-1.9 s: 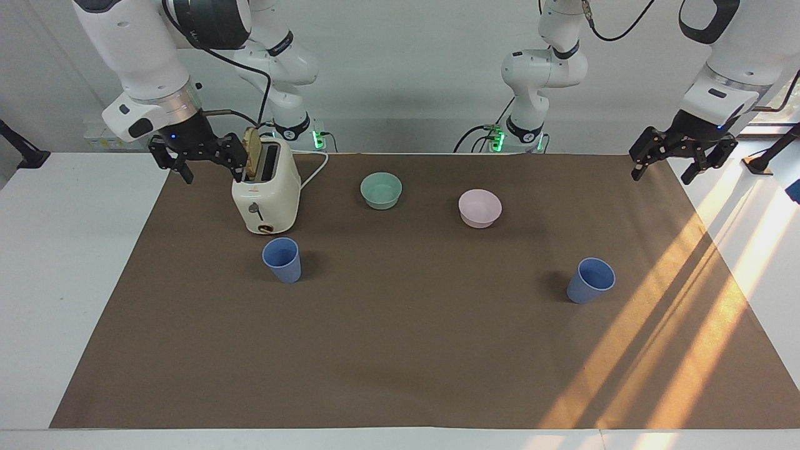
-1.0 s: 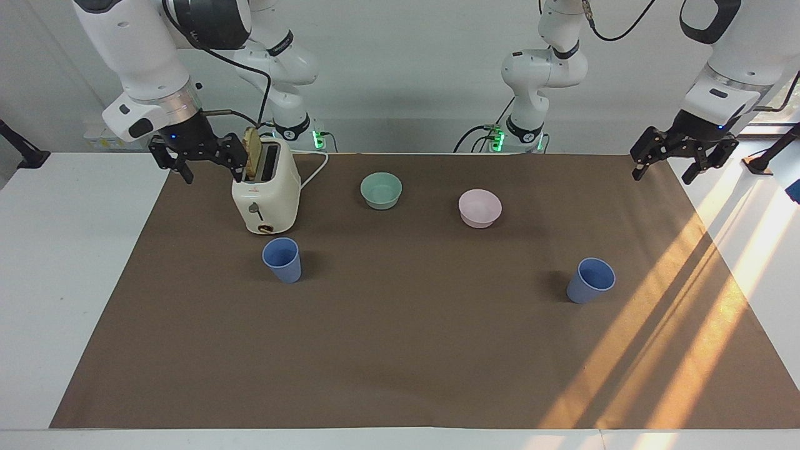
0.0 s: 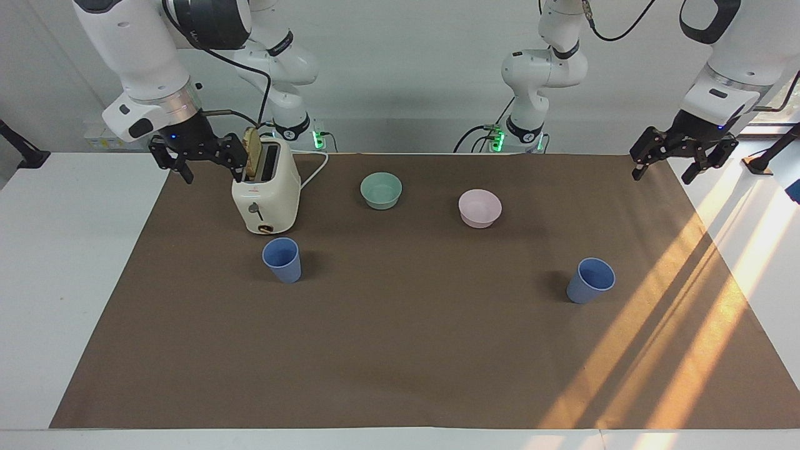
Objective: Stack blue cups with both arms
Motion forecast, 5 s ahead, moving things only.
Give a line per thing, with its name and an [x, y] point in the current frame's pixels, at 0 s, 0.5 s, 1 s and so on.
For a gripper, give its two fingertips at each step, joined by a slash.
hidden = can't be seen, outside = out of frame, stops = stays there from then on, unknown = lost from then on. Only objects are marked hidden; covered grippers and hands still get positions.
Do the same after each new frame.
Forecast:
blue cup: [591, 280] [591, 280] [591, 280] [591, 280] [591, 280] [591, 280] [590, 280] [581, 273] [503, 252] [452, 242] [429, 237]
robot's left gripper: [640, 177]/[686, 180] [639, 176]/[686, 179] [638, 177]/[684, 181] [639, 178]/[686, 183] [635, 208]/[681, 213] [613, 263]/[654, 267] [593, 284]/[623, 288] [596, 283]/[598, 283] [518, 260]/[519, 261] [439, 242]/[440, 242] [432, 241]/[455, 245]

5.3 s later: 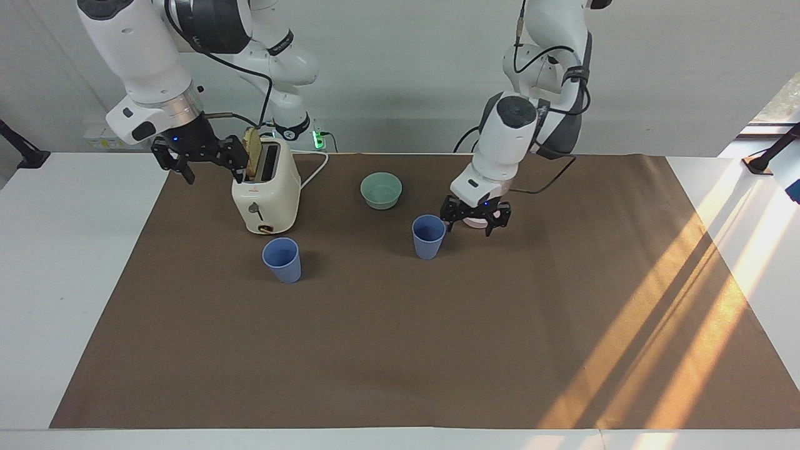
blue cup: [282, 260] [282, 260] [282, 260] [282, 260] [282, 261] [285, 252] [324, 228] [399, 214] [436, 216] stops
robot's left gripper: [450, 232]/[485, 236] [552, 206]/[591, 211] [626, 182]/[670, 184] stops
robot's right gripper: [194, 181]/[238, 180] [204, 214]/[244, 214] [231, 247]/[269, 245] [243, 259]/[279, 257] [255, 261]/[273, 260] [268, 254]/[269, 254] [297, 222]/[299, 222] [382, 204]/[384, 203] [416, 211]/[418, 211] stops

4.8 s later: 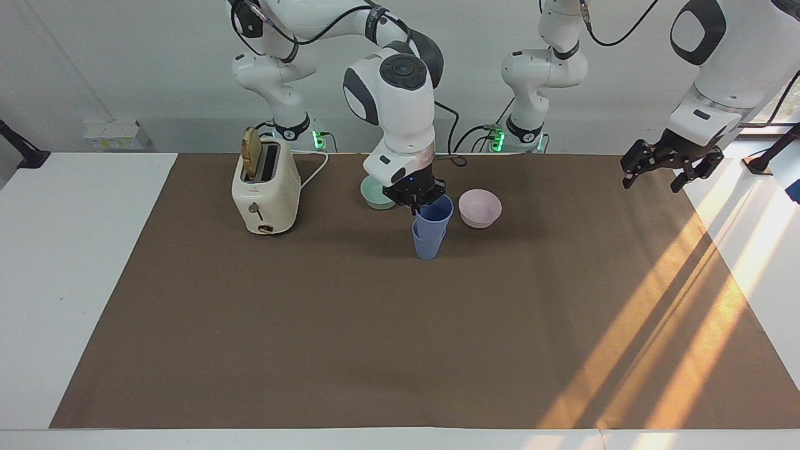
robot's right gripper: [414, 213]/[416, 213] [412, 208]/[414, 208] [411, 209]/[413, 209] [406, 209]/[431, 208] [339, 196]/[381, 192] [202, 169]/[249, 167] [179, 167]/[225, 168] [182, 170]/[227, 171] [182, 170]/[227, 171] [181, 168]/[227, 169] [189, 168]/[236, 167]

